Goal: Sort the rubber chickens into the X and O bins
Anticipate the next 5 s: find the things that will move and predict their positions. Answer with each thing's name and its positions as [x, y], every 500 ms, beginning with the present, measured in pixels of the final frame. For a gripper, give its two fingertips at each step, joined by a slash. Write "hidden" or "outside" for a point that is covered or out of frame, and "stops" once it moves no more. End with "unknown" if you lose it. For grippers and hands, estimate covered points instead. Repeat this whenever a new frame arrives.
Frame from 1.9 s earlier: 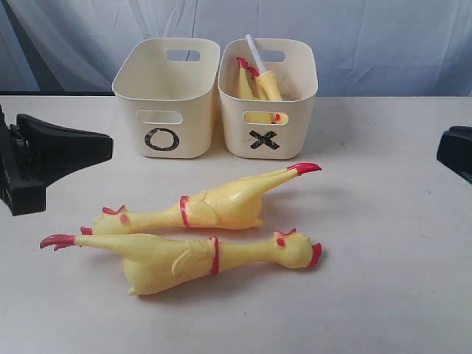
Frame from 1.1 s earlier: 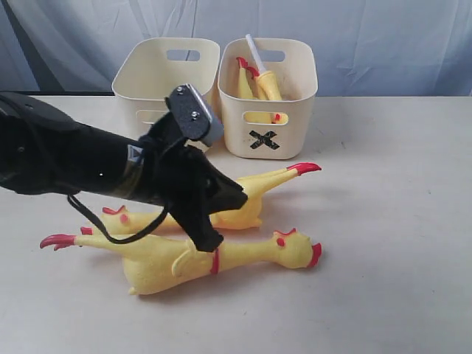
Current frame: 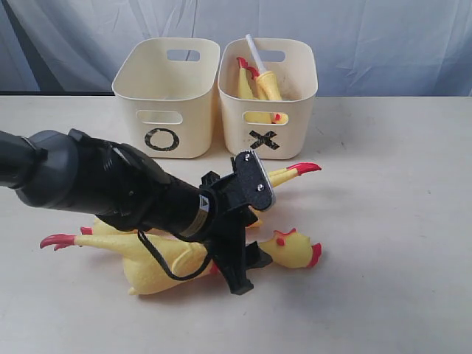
yellow rubber chicken: [184, 258] [184, 258] [184, 259] [188, 267] [200, 269] [177, 229] [106, 151] [60, 66] [82, 15] [91, 3] [111, 3]
robot's left gripper: [254, 225]/[268, 265] [258, 239]/[268, 269] [260, 247]/[269, 276] [266, 260]/[270, 274] [288, 258]/[294, 268] [278, 182]/[286, 189] [165, 88]/[173, 88] outside outside outside outside

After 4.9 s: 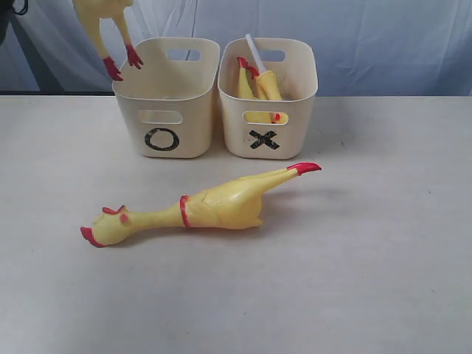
yellow rubber chicken: [102, 1] [136, 6] [155, 29] [160, 50] [164, 61] [168, 72] [170, 77] stops
cream bin marked O: [167, 99] [167, 99] [167, 99] [165, 101] [162, 106] [158, 110] stops
robot's left gripper: outside outside outside outside outside [175, 11]/[188, 8] [174, 10]/[190, 8] outside [86, 12]/[86, 12] [65, 21]/[65, 21] [46, 27]/[47, 27]

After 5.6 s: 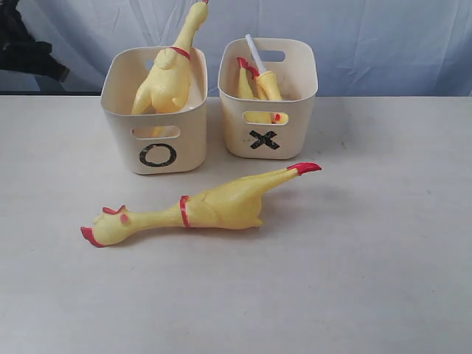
yellow rubber chicken: [205, 207] [205, 207] [205, 207] [205, 207] [205, 207] [207, 210] [217, 196] [193, 75] [119, 51] [105, 75] [104, 46]
robot's left gripper: [31, 57]/[31, 58] [103, 160]/[103, 161] [154, 187]/[151, 218] [150, 200]/[148, 235] [146, 205]/[144, 238] [147, 216]/[146, 236] [171, 237]/[169, 254] [164, 118]/[174, 125] [96, 89]/[109, 84] [87, 113]/[100, 106] [89, 77]/[103, 69]

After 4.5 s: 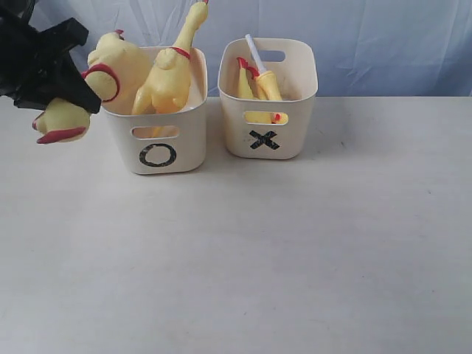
yellow rubber chicken: [105, 77] [104, 48] [105, 60] [113, 67] [123, 73] [129, 79] [128, 89] [127, 94] stops
robot's left gripper: [86, 113]/[100, 106] [89, 78]/[102, 70] [95, 85]/[108, 78] [97, 92]/[111, 86] [112, 104]/[124, 99] [112, 104]/[125, 99] [105, 112]/[130, 102] [94, 93]/[133, 78] [8, 41]/[8, 41] outside outside

